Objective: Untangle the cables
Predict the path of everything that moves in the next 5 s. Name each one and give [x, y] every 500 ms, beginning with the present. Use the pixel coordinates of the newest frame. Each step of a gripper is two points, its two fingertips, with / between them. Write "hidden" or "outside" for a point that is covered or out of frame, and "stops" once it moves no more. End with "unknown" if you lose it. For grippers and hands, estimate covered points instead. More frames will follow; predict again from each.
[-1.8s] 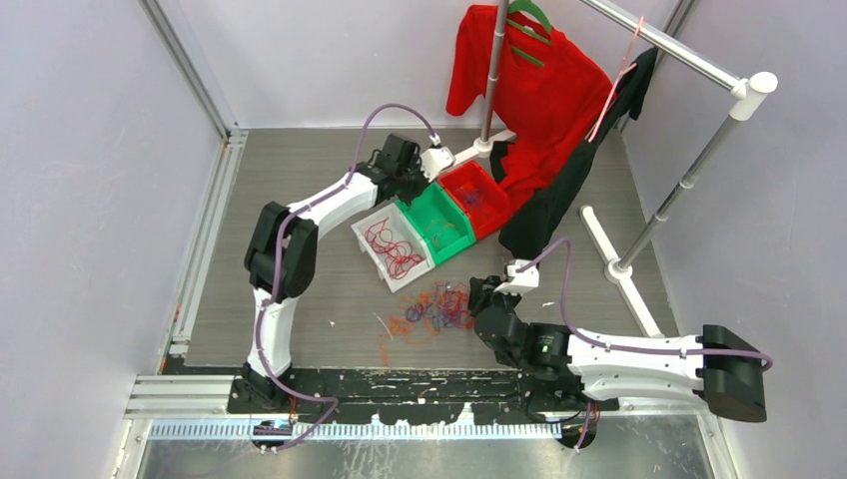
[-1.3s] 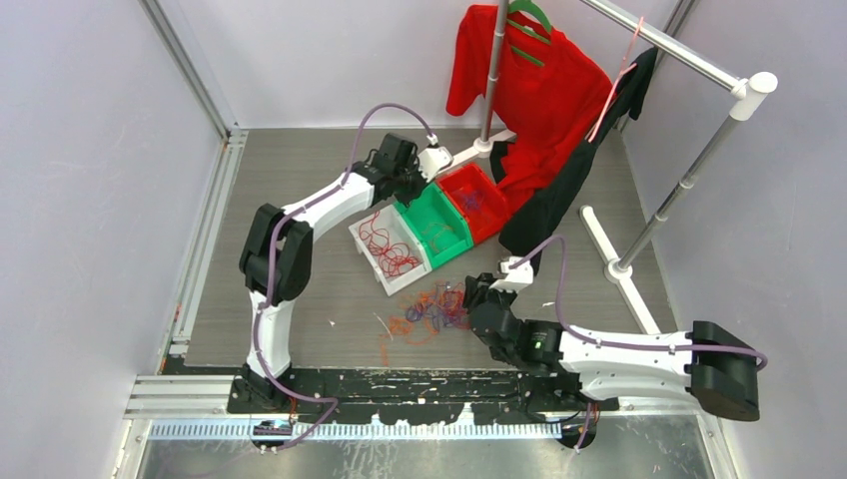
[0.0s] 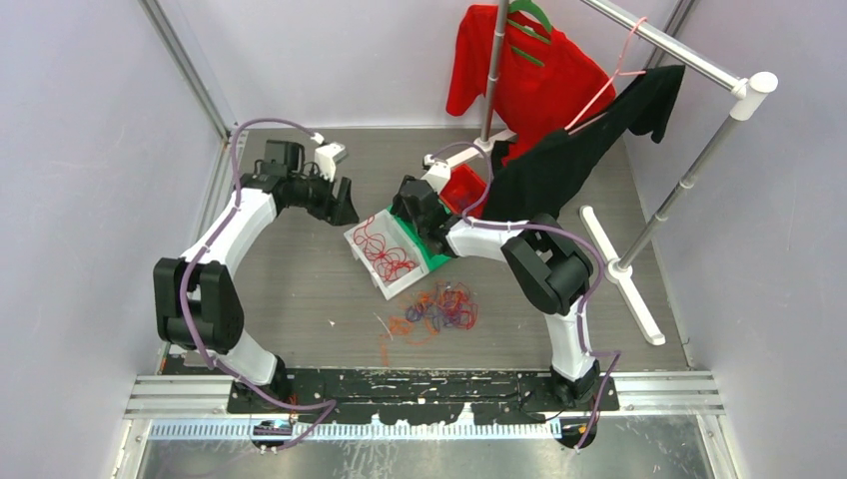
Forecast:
white bin with red cable: [386, 253] [389, 253] [390, 246] [388, 244] [388, 242] [388, 242] [388, 242] [388, 242] [386, 240] [383, 236] [377, 232]
robot's left gripper: [341, 209]/[358, 219] [345, 244]/[362, 250] [350, 237]/[356, 239] [348, 238]/[350, 239] [345, 235]/[347, 236] [344, 231]/[345, 232] [340, 230]/[356, 235] [352, 243]/[370, 245] [352, 238]/[367, 240] [350, 234]/[364, 236] [346, 225]/[358, 229]
robot's right gripper: [397, 198]/[412, 202] [399, 196]/[412, 201] [400, 193]/[411, 197] [400, 191]/[402, 191] [405, 194]/[407, 195] [408, 181]/[423, 186] [406, 188]/[420, 193] [405, 186]/[417, 192] [406, 187]/[411, 190] stops

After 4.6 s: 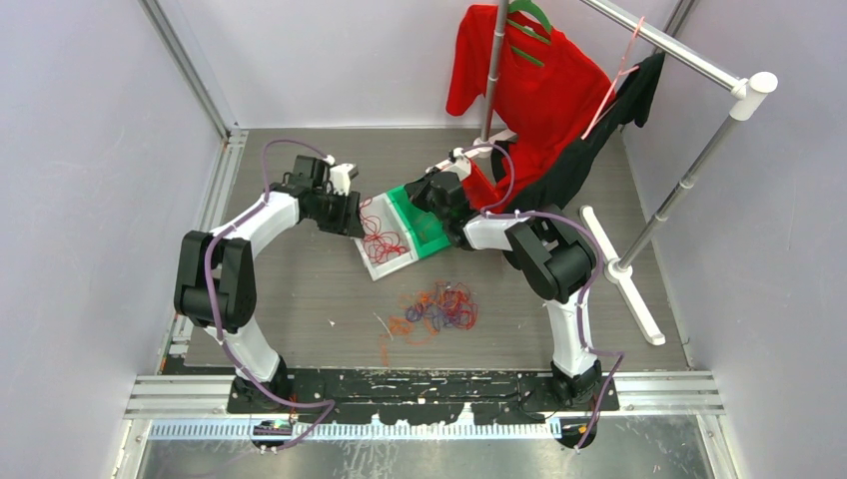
white bin with red cable: [383, 236] [376, 232] [373, 230] [371, 229] [371, 229] [365, 229] stops
red bin: [472, 200] [472, 208] [470, 212] [468, 213] [468, 213] [466, 219] stops
robot's left gripper: [350, 233]/[363, 236] [346, 224]/[357, 227] [342, 221]/[354, 225] [339, 219]/[351, 222] [340, 219]/[351, 222] [338, 218]/[348, 221] [335, 208]/[348, 215] [323, 197]/[351, 212] [340, 228]/[359, 247] [396, 291]/[401, 309] [414, 293]/[414, 310]
robot's right gripper: [408, 186]/[408, 187] [410, 189]/[410, 190] [409, 187]/[409, 188] [408, 198]/[408, 198] [416, 215]/[416, 215] [413, 204]/[414, 204] [402, 214]/[414, 211] [399, 208]/[430, 201] [422, 208]/[455, 205] [460, 269]/[480, 269] [462, 264]/[482, 264]

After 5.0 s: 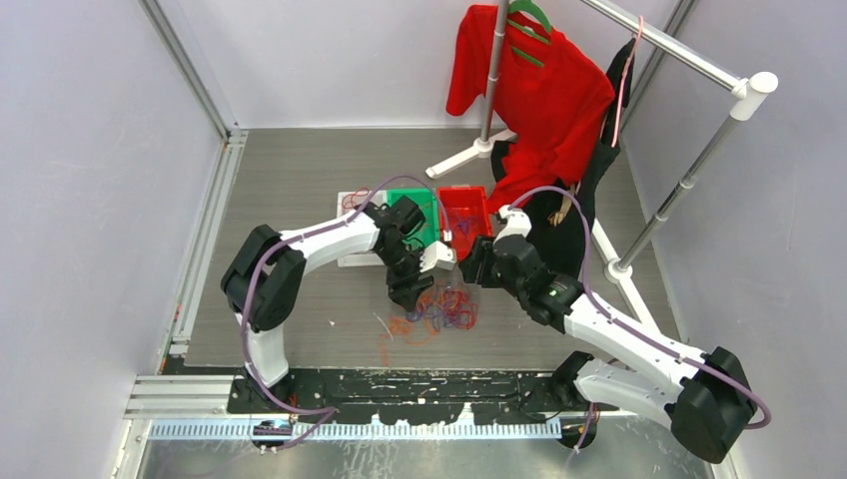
tangle of red and purple cables: [438, 310] [438, 310] [437, 308] [434, 305] [428, 303] [426, 303] stops
orange cable: [408, 329] [408, 329] [408, 328] [404, 325] [396, 320] [394, 319] [394, 319] [394, 319] [392, 319] [390, 309] [383, 307]
robot's left gripper: [414, 293]/[414, 310] [411, 300]/[411, 302] [405, 275]/[406, 276] [391, 242]/[391, 243] [388, 227]/[388, 228] [357, 280]/[364, 304] [371, 276]/[385, 287] [372, 283]/[383, 290] [374, 289]/[375, 289] [375, 238]/[376, 239] [374, 231]/[374, 233]
robot's right gripper: [462, 264]/[482, 264] [465, 262]/[483, 263] [455, 260]/[478, 259] [409, 276]/[436, 257] [382, 260]/[408, 241] [408, 266]/[434, 252] [452, 260]/[477, 255] [460, 258]/[484, 254] [465, 255]/[489, 252] [412, 258]/[444, 242] [370, 251]/[399, 227]

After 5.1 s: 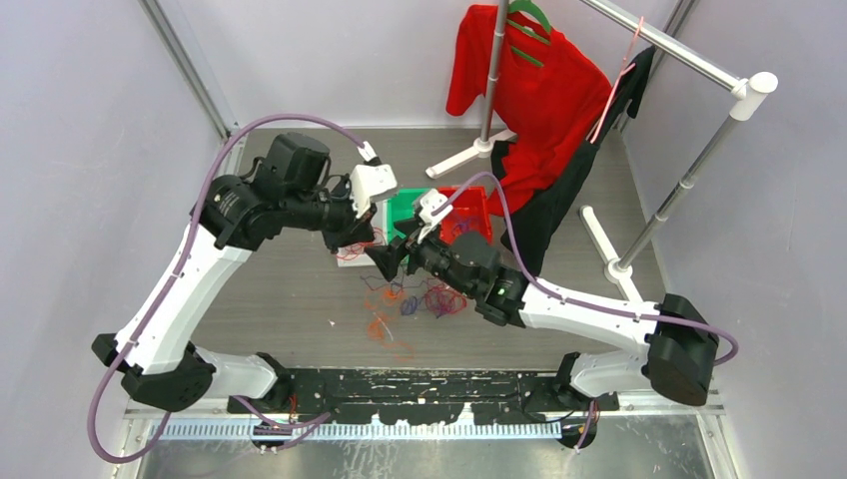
tangle of red and purple cables: [423, 298] [421, 302] [406, 283] [376, 269] [377, 277] stops
orange cable: [381, 307] [377, 275] [360, 225] [346, 212] [352, 223] stops
robot's left gripper: [374, 235]/[375, 236] [364, 199]/[365, 201] [343, 133]/[345, 134] [333, 117]/[334, 119] [343, 142]/[344, 144] [342, 149]/[343, 150] [337, 149]/[338, 150] [321, 134]/[323, 136] [325, 139]/[326, 140] [326, 140]/[327, 142] [318, 139]/[320, 141]
robot's right gripper: [366, 247]/[393, 224] [387, 267]/[404, 255] [405, 287]/[421, 278] [408, 281]/[435, 266] [366, 234]/[390, 209] [353, 240]/[372, 219] [365, 228]/[372, 222] [407, 256]/[420, 247] [355, 241]/[376, 221] [333, 235]/[344, 223] [362, 241]/[362, 241]

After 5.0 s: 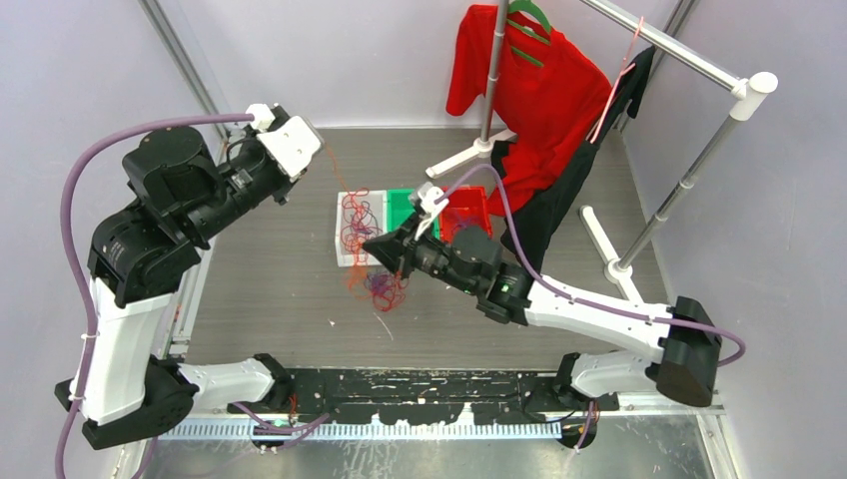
tangle of red and purple cables: [379, 283] [382, 286] [387, 288] [392, 288] [404, 290] stops
orange cable: [351, 222] [343, 187] [312, 167] [276, 151] [203, 173] [59, 270] [277, 153] [354, 128] [388, 130] [421, 132] [410, 139]
robot's left gripper: [317, 139]/[319, 140] [282, 93]/[284, 95] outside outside outside outside outside [370, 37]/[371, 39] [402, 25]/[403, 27] outside [406, 8]/[407, 10]
robot's right gripper: [365, 242]/[365, 242] [419, 266]/[419, 266] [447, 285]/[447, 285] [464, 293]/[464, 293] [487, 305]/[487, 305] [499, 311]/[499, 311] [467, 293]/[467, 293] [471, 290]/[472, 290] [476, 291]/[476, 291] stops

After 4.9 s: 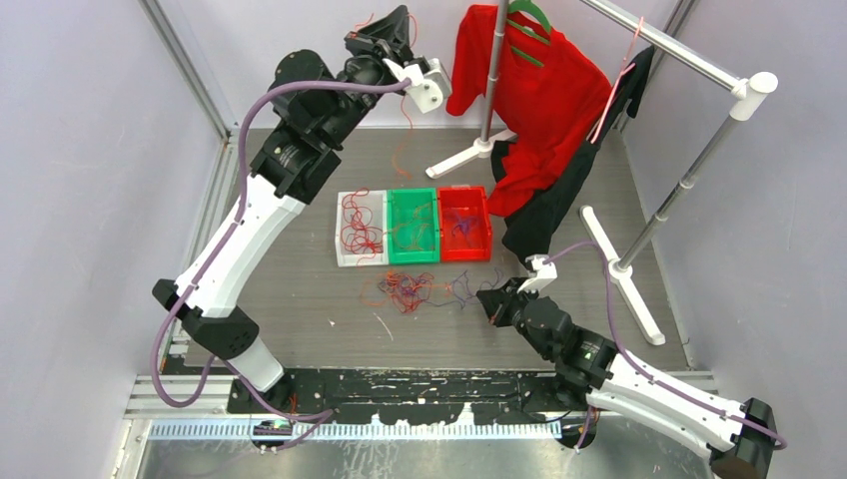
tangle of red and purple cables: [406, 290] [406, 290] [406, 290] [406, 290] [406, 290] [406, 290] [406, 290] [406, 290] [406, 290] [418, 300] [434, 314]
orange cable: [405, 140] [427, 135] [426, 184] [417, 190] [417, 209] [417, 224] stops
robot's left gripper: [407, 9]/[408, 10] outside [421, 79]/[421, 80] [405, 83]/[406, 84] [406, 147]/[406, 148] [422, 184]/[422, 185] [430, 207]/[431, 208] [411, 209]/[417, 227] [408, 187]/[415, 222] [405, 261]/[406, 289] [426, 259]/[429, 279]
robot's right gripper: [479, 293]/[479, 293] [481, 295]/[481, 295] [484, 296]/[485, 296] [485, 297]/[485, 297] [487, 297]/[487, 297] [488, 297]/[488, 297] [489, 297]/[489, 297] [483, 292]/[483, 292] [473, 286]/[473, 286] [448, 267]/[448, 267] [447, 249]/[447, 249]

